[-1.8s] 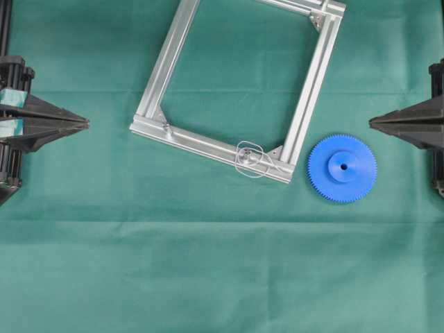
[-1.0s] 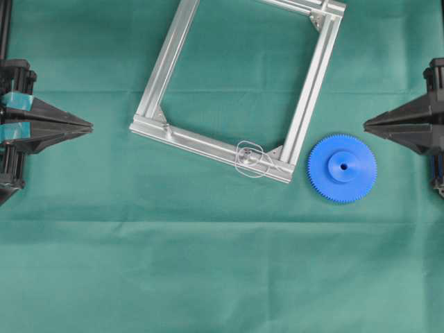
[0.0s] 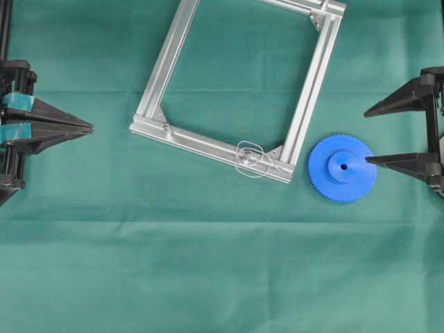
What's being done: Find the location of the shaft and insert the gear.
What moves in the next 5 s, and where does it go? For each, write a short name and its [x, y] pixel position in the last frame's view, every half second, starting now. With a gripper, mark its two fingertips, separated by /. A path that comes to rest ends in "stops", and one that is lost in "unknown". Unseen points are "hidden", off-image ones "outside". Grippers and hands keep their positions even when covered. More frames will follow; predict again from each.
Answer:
blue plastic gear: [342, 169] [342, 169] [342, 169] [342, 169] [342, 169] [342, 169] [342, 169] [342, 169] [342, 169] [345, 165] [347, 158]
robot's right gripper: [359, 164]/[359, 113] [369, 170]/[376, 124] [352, 178]/[361, 135] [339, 184]/[348, 143] [333, 187]/[343, 147] [329, 188]/[339, 148] [329, 189]/[339, 149] [330, 185]/[338, 154] [333, 185]/[340, 155] [334, 182]/[342, 151] [334, 174]/[344, 141]

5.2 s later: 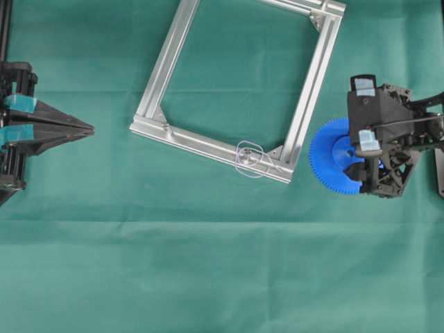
blue plastic gear: [348, 155] [328, 154] [283, 154] [268, 155] [260, 155] [246, 157] [237, 150] [236, 140] [242, 141] [245, 152] [245, 169]
robot's right gripper: [333, 172]/[342, 138] [312, 171]/[322, 136] [264, 169]/[275, 134] [249, 171]/[260, 137] [244, 172]/[255, 138] [229, 175]/[237, 140] [217, 173]/[224, 138] [219, 153]/[228, 118] [229, 156]/[239, 121] [232, 172]/[239, 137] [234, 190]/[241, 155]

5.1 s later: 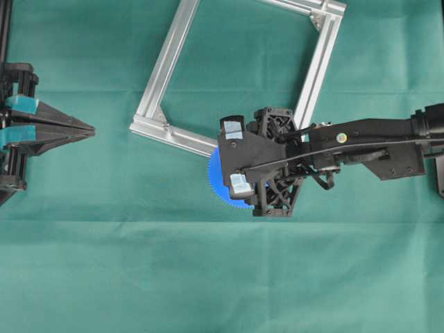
blue plastic gear: [246, 171] [242, 169] [245, 159] [248, 152] [248, 151] [248, 151] [250, 151] [252, 151] [252, 152] [251, 154] [250, 156]
robot's right gripper: [234, 192]/[240, 156] [234, 184]/[240, 148] [237, 164]/[245, 129] [234, 163]/[242, 128] [231, 163]/[239, 128] [237, 163]/[246, 128] [241, 164]/[249, 129] [242, 164]/[250, 130] [240, 166]/[248, 132] [237, 169]/[245, 136] [236, 170]/[244, 137]

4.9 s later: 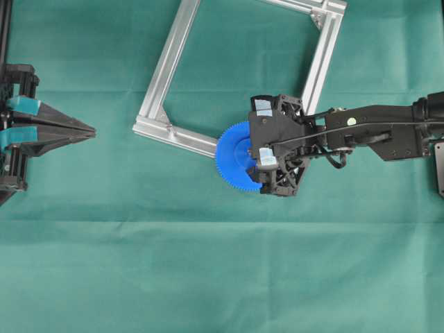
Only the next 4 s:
robot's right gripper: [236, 169]/[244, 137] [236, 170]/[244, 137] [233, 165]/[243, 122] [242, 155]/[252, 109] [255, 159]/[264, 112] [273, 163]/[281, 117] [291, 164]/[299, 118] [302, 164]/[310, 119] [305, 165]/[313, 120]

